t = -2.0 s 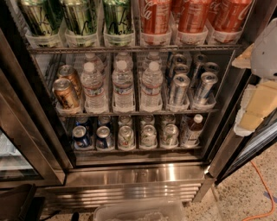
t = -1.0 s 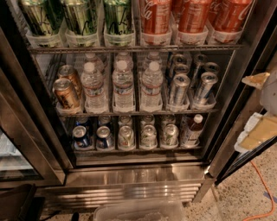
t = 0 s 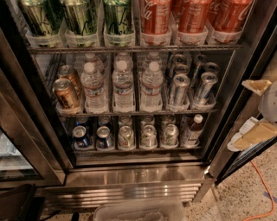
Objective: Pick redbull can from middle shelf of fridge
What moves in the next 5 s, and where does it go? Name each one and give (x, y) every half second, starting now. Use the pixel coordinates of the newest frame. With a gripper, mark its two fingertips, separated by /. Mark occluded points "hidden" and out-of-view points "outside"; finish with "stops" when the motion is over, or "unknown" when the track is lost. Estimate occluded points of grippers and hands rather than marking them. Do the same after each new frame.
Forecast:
robot gripper: (228, 148)/(242, 83) (217, 148)/(238, 89) (205, 145)/(235, 92) (193, 140)/(231, 92) (185, 135)/(230, 92) (185, 131)/(233, 92) (184, 129)/(234, 92) (185, 122)/(236, 88) (185, 116)/(235, 86) (186, 110)/(232, 86) (186, 107)/(228, 87)

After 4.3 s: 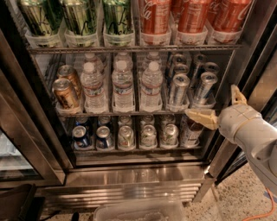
robot gripper: (185, 111)/(233, 85) (186, 108)/(229, 86) (187, 105)/(225, 87) (187, 102)/(222, 88) (186, 101)/(221, 88) (186, 98)/(218, 87) (187, 96)/(217, 86) (188, 94)/(218, 85) (192, 91)/(215, 86) stops

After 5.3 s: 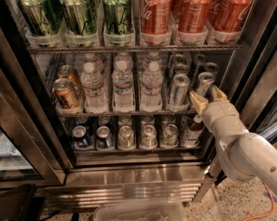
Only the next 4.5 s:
silver and blue Red Bull can: (203, 88) (201, 85) (202, 80) (208, 81) (213, 88) (213, 99) (207, 113) (195, 119) (183, 124) (174, 128)
silver and blue Red Bull can: (207, 78) (208, 79) (209, 82) (209, 83) hidden (210, 88) stops
robot gripper: (190, 91)/(213, 86) (191, 89)/(212, 83) (191, 84)/(213, 78) (197, 85)/(222, 79) (202, 93)/(227, 85) (202, 106)/(227, 95) (196, 121)/(219, 110) (186, 130)/(205, 112) (177, 139)/(192, 114) (170, 145)/(183, 115)

